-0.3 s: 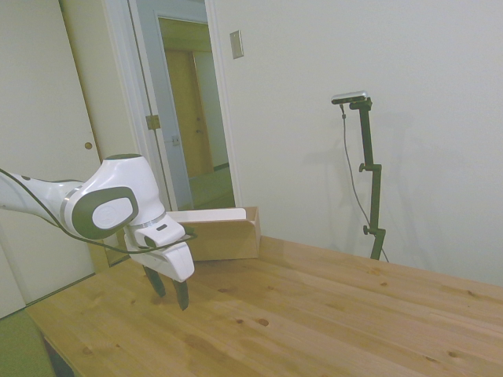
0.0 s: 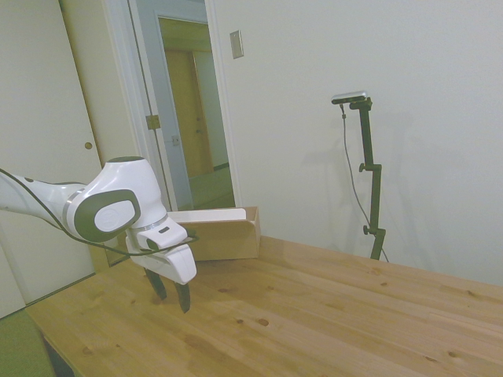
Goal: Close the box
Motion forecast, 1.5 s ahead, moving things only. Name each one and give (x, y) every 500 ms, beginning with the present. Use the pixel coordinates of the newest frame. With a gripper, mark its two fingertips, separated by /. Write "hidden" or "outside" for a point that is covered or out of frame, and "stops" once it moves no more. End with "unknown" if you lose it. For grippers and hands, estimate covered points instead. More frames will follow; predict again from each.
gripper: (186, 308)/(165, 296) (182, 238)/(162, 235) (217, 194)/(199, 196) (229, 187)/(212, 191)

